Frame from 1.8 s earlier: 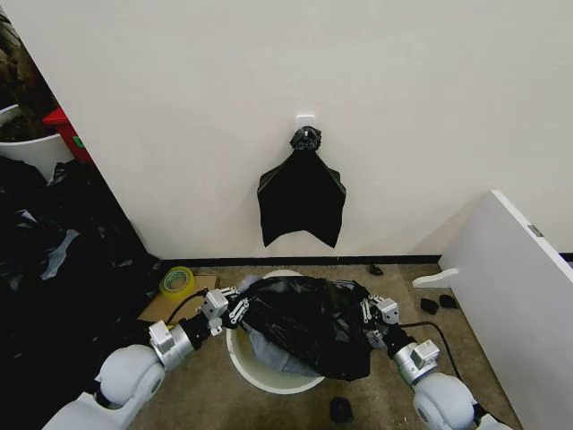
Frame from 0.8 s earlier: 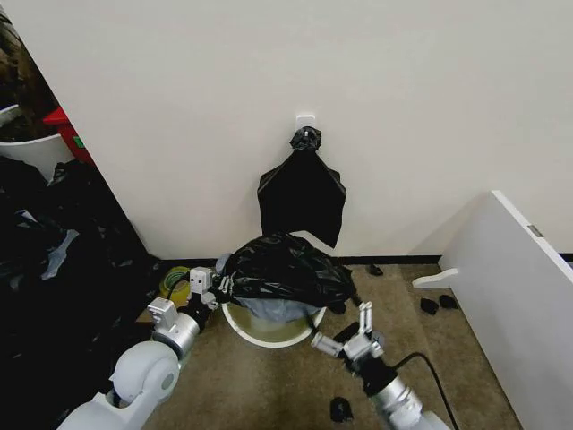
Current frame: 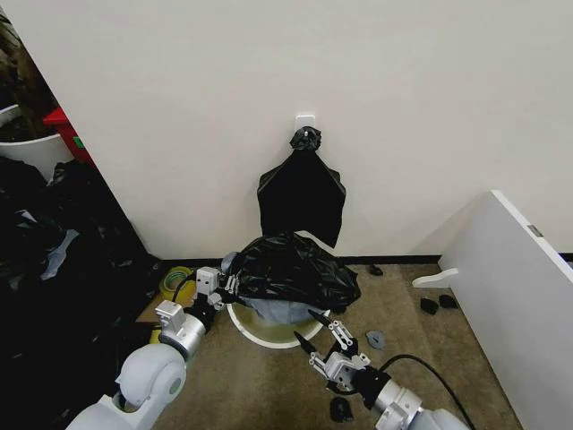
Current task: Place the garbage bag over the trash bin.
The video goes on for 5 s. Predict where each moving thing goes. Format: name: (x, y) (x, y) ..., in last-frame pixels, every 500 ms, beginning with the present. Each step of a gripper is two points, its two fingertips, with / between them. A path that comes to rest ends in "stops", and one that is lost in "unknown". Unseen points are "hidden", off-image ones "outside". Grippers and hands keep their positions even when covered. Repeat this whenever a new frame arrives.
black garbage bag: (291, 279) (294, 278) (294, 275) (295, 273) (295, 276) (295, 285) (286, 280) (278, 287) (283, 291) (288, 294) (289, 293)
robot's right gripper: (309, 315)/(297, 333) (317, 309)/(300, 342) (303, 313)/(297, 327) (295, 311)/(295, 311) (271, 349)/(271, 349) (287, 347)/(287, 347) (303, 331)/(299, 339) (347, 280)/(322, 300) (327, 274)/(315, 281) (299, 290)/(298, 290) (297, 276)/(297, 276)

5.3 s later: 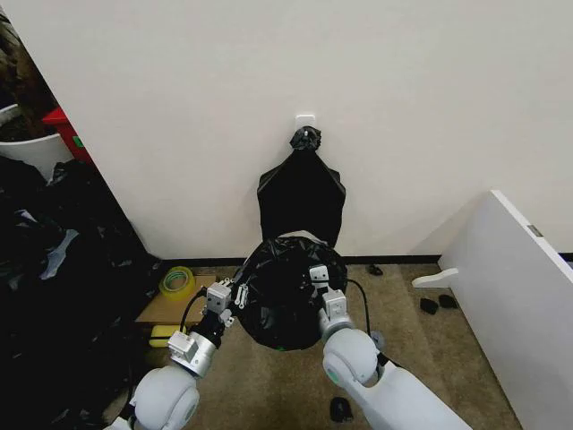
black garbage bag: (290, 293) (288, 297) (292, 302) (292, 298) (293, 298) (293, 296) (294, 301) stops
robot's left gripper: (248, 265)/(249, 266) (249, 268)/(250, 268) (253, 267)/(254, 268) (251, 264)/(252, 265) (253, 264)/(255, 265) (249, 263)/(251, 264) (250, 267)/(252, 268) (252, 270)/(253, 271) stops
robot's right gripper: (306, 262)/(306, 262) (284, 278)/(283, 278) (283, 291)/(283, 291) (281, 288)/(281, 288) (282, 292)/(282, 292) (281, 276)/(281, 276) (290, 269)/(290, 269) (292, 268)/(292, 268) (299, 271)/(299, 271) (297, 288)/(297, 288) (276, 284)/(275, 284)

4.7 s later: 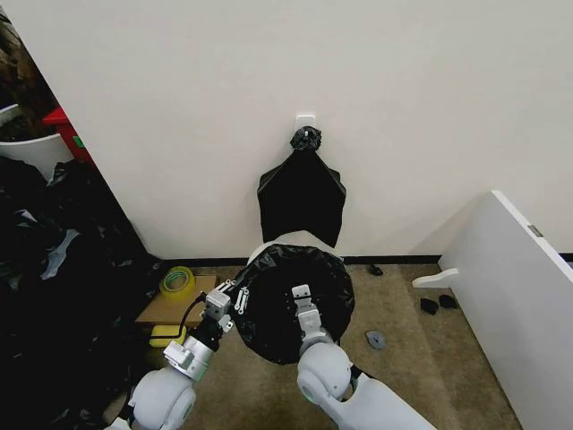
black garbage bag: (295, 303) (296, 304) (297, 305) (298, 304) (296, 301) (281, 289) (256, 278) (238, 270) (236, 267) (240, 267) (247, 268)
white trash bin: (295, 299) (296, 300) (297, 300) (298, 300) (296, 298) (281, 291) (259, 287) (245, 281) (243, 277) (246, 274) (252, 272)
robot's left gripper: (252, 267)/(254, 267) (255, 268)/(256, 269) (254, 268)/(255, 269) (254, 266)/(255, 267) (255, 265)/(257, 266) (233, 259)/(234, 260) (222, 271)/(223, 271) (196, 274)/(197, 273) (200, 272)/(201, 271) (203, 269)/(204, 268) (205, 261)/(206, 261)
robot's right gripper: (297, 286)/(297, 286) (283, 296)/(283, 296) (279, 286)/(278, 286) (289, 291)/(289, 291) (285, 294)/(285, 294) (267, 281)/(257, 289) (288, 275)/(257, 296) (302, 288)/(267, 310) (296, 289)/(262, 310) (311, 292)/(279, 310) (330, 278)/(297, 297)

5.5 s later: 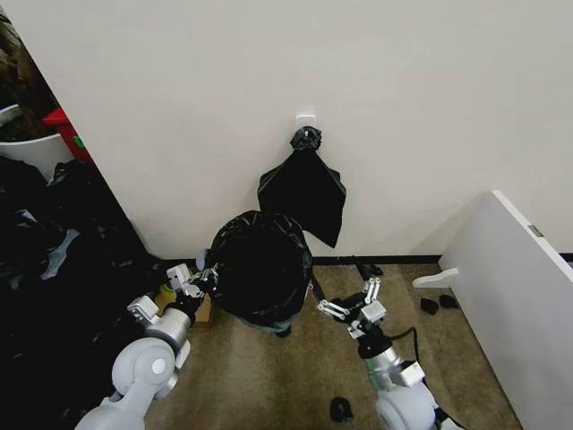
black garbage bag: (259, 271) (259, 270) (260, 268) (261, 266) (263, 264) (263, 261) (269, 295) (270, 311) (269, 319) stops
white trash bin: (261, 272) (259, 271) (259, 270) (261, 269) (262, 268) (263, 266) (270, 295) (272, 309) (272, 314) stops
robot's left gripper: (218, 259)/(219, 259) (214, 255)/(216, 255) (214, 252)/(215, 252) (213, 252)/(215, 251) (213, 251)/(215, 251) (214, 246)/(215, 246) (228, 260)/(229, 261) (233, 271)/(234, 272) stops
robot's right gripper: (351, 259)/(315, 276) (340, 256)/(303, 268) (332, 263)/(309, 265) (322, 272)/(319, 272) (325, 266)/(325, 266) (330, 271)/(330, 271) (352, 231)/(339, 235) (336, 256)/(313, 282) (342, 255)/(318, 278) stops

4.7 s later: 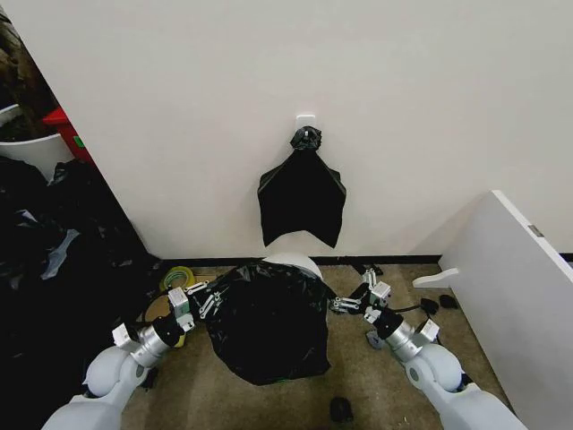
black garbage bag: (269, 322) (270, 320) (255, 267) (259, 271) (262, 272) (265, 268) (269, 266) (260, 268) (263, 297) (267, 308) (271, 319)
white trash bin: (272, 315) (273, 314) (257, 271) (262, 278) (266, 280) (268, 275) (273, 273) (265, 274) (265, 301) (268, 310) (272, 319)
robot's left gripper: (235, 273)/(236, 275) (236, 272)/(237, 273) (215, 243)/(216, 243) (216, 260)/(217, 259) (219, 261)/(220, 261) (225, 257)/(226, 256) (227, 256)/(228, 256) (218, 259)/(219, 258) (224, 284)/(225, 283) (237, 307)/(238, 306) (217, 313)/(234, 307)
robot's right gripper: (343, 259)/(320, 280) (353, 246)/(325, 265) (374, 242)/(342, 247) (338, 268)/(305, 288) (310, 289)/(279, 316) (311, 289)/(281, 314) (317, 303)/(291, 331) (332, 294)/(306, 324) (390, 261)/(351, 266) (378, 258)/(340, 266) (375, 258)/(337, 267)

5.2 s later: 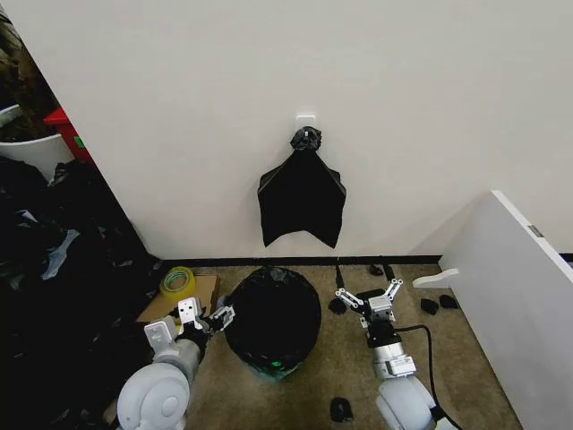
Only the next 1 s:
robot's left gripper: (206, 311)/(232, 302) (183, 256)/(219, 248) (160, 255)/(204, 249)
robot's right gripper: (378, 257)/(339, 266) (387, 253)/(348, 257) (410, 259)/(368, 263)

